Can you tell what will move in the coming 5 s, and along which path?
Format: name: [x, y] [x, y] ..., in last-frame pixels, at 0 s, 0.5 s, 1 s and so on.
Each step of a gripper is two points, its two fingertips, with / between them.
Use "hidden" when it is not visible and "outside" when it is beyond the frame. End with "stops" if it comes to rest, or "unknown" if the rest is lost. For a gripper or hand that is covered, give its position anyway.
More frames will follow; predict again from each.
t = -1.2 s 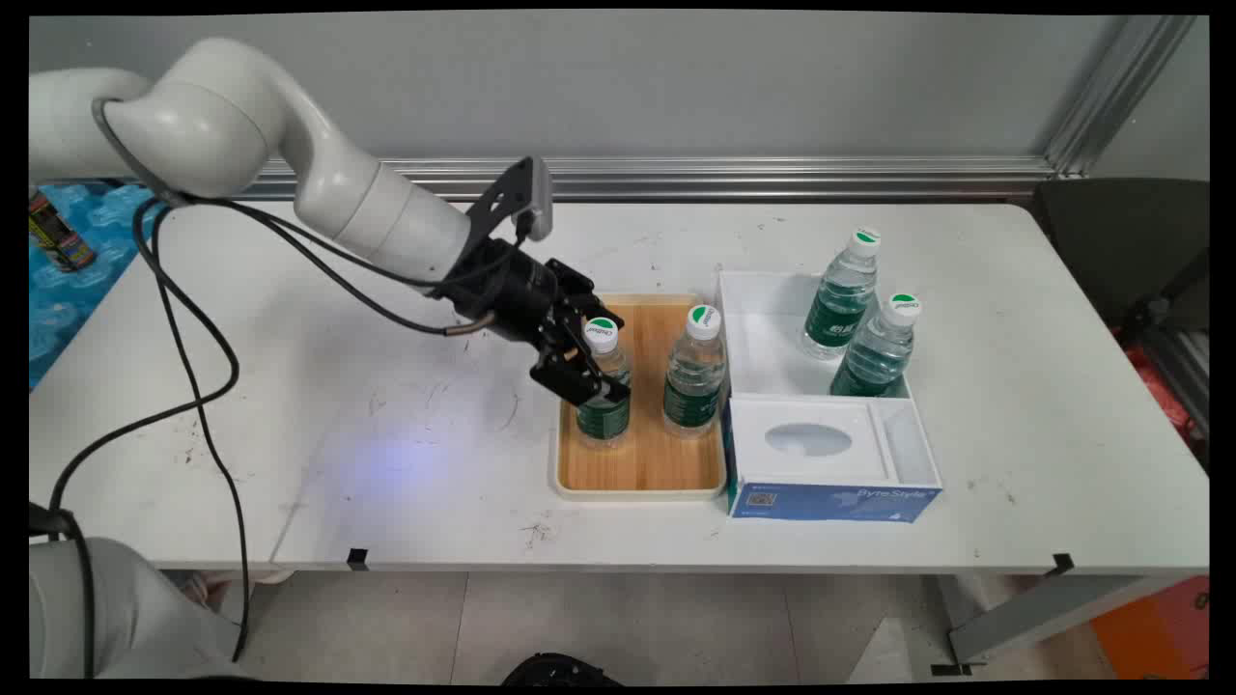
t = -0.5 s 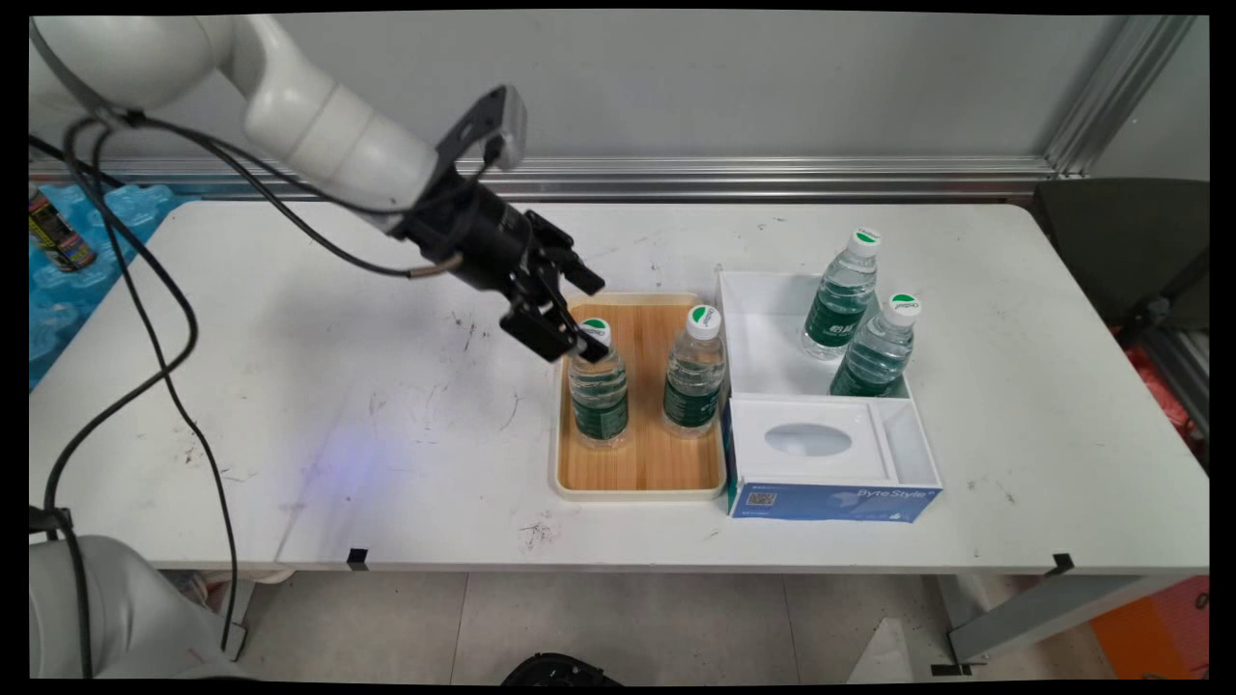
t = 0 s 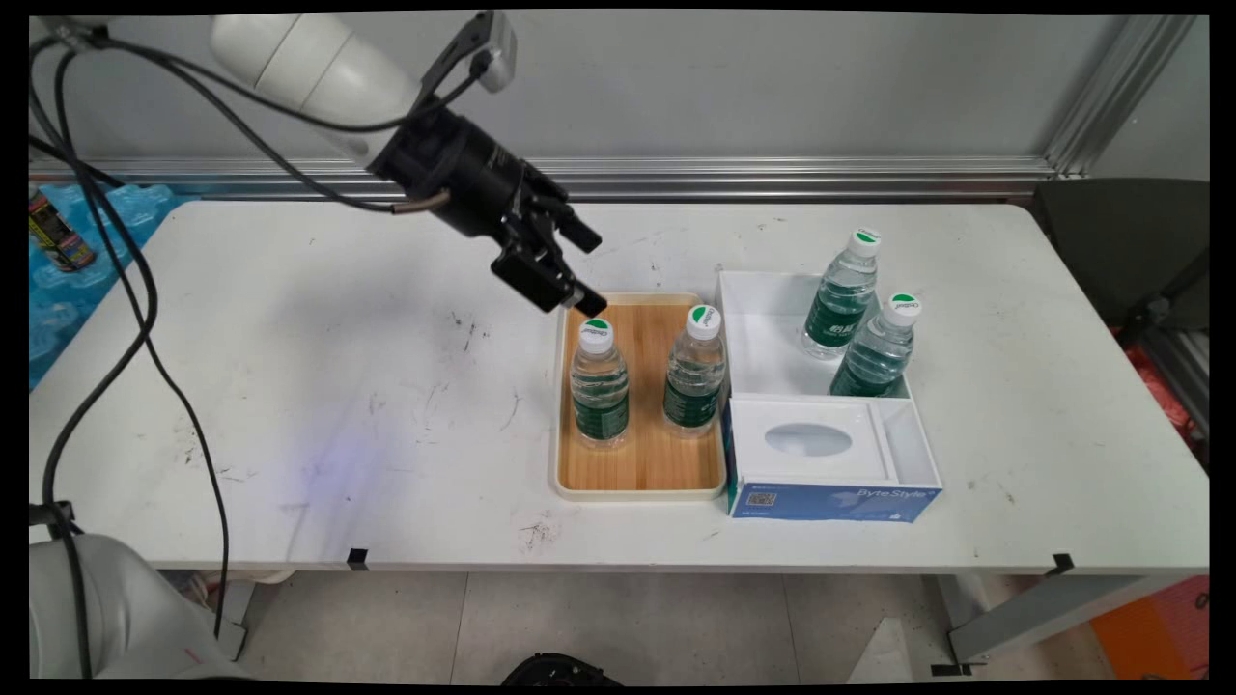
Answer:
water bottle with green label: [873, 359] [873, 359] [873, 359] [873, 359] [873, 359] [873, 359] [873, 359] [873, 359] [872, 355] [870, 349] [855, 325]
black robot gripper: [599, 307]/[593, 243] [650, 286]/[640, 221] [740, 285]/[721, 219] [824, 298]/[797, 232] [870, 327]/[839, 262] [894, 350]/[861, 285] [905, 362]/[873, 301] [909, 371]/[884, 320] [908, 366]/[886, 322] [905, 357]/[885, 320] [889, 331]/[870, 298]

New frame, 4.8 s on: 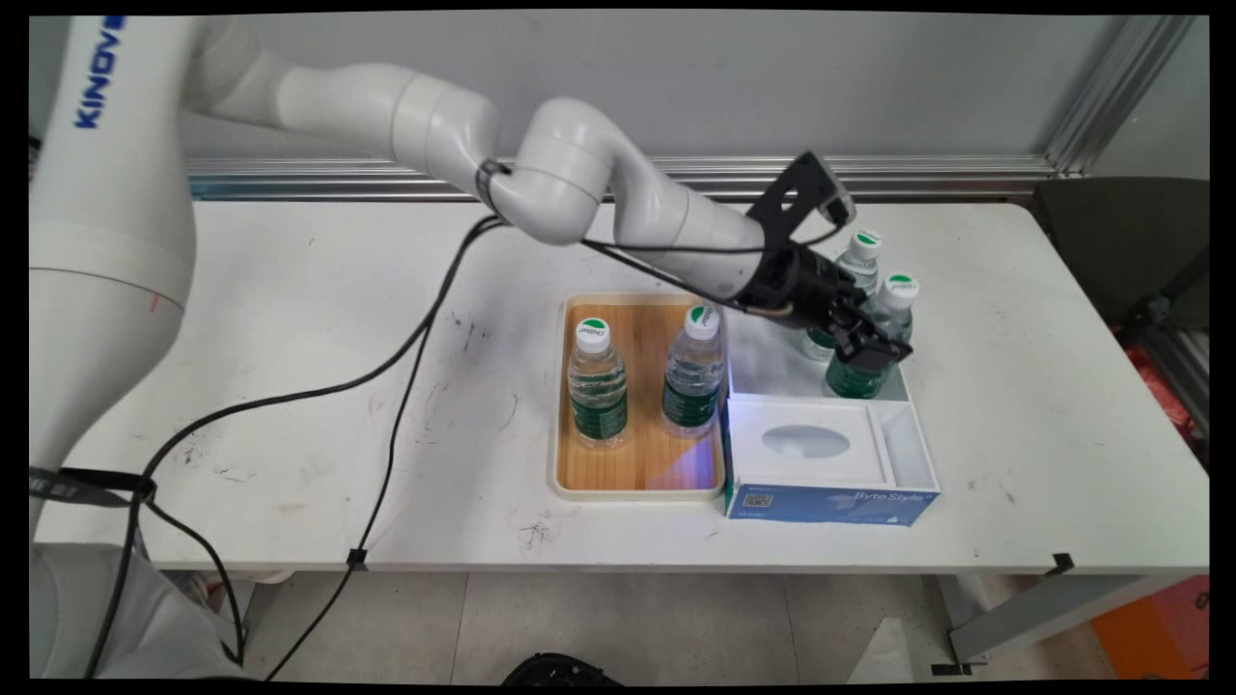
water bottle with green label: [869, 346] [835, 295] [761, 246] [718, 216] [684, 210] [663, 217] [655, 226] [642, 240] [639, 253] [644, 259] [659, 270]
black robot gripper: [904, 351]/[884, 319] [868, 301]/[848, 268] [793, 255]/[777, 222] [747, 225]/[733, 193] [715, 217]/[701, 185] [692, 223]/[680, 190] [682, 230]/[670, 197] [669, 246]/[657, 213] [666, 257]/[655, 224] [669, 263]/[659, 230] [682, 274]/[672, 241]

